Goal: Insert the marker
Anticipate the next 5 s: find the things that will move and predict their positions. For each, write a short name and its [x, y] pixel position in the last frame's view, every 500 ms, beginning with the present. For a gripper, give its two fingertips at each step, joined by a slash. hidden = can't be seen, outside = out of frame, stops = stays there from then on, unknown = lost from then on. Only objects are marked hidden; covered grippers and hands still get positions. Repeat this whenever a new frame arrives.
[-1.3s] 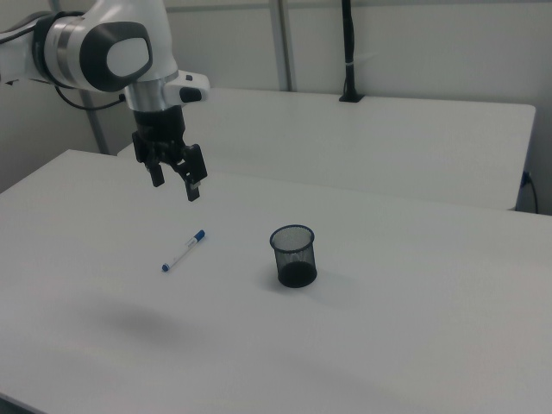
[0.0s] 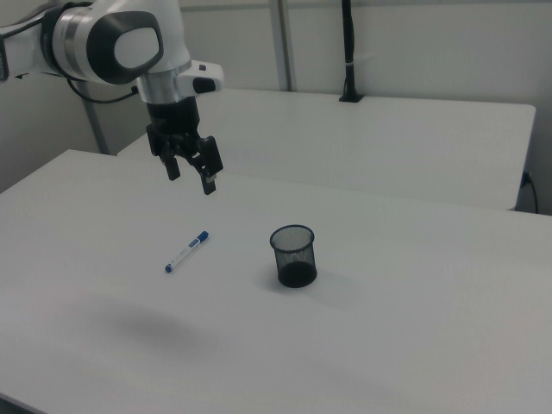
blue and white marker: [187, 252] [187, 252] [187, 252] [187, 252] [187, 252] [187, 252] [187, 252] [187, 251] [186, 251] [213, 230] [258, 196]
gripper: [210, 191]/[178, 179] [210, 196]/[177, 183] [203, 215]/[170, 207] [206, 233]/[175, 227] [213, 250]/[189, 243] [199, 251]/[184, 247] [205, 246]/[191, 241] [210, 239]/[197, 234] [207, 241]/[202, 238] [211, 221]/[206, 219] [267, 168]/[261, 166]

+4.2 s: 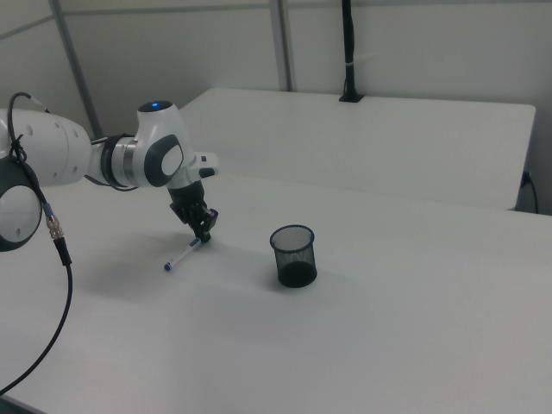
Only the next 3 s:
blue and white marker: [186, 251] [231, 217] [276, 182] [298, 184] [304, 203] [304, 209] [299, 235]
gripper: [207, 239]/[202, 237] [220, 198]/[215, 196] [292, 154]/[286, 152] [344, 161]/[337, 158] [323, 177]/[316, 175] [321, 180]/[313, 176] [323, 185]/[307, 178]

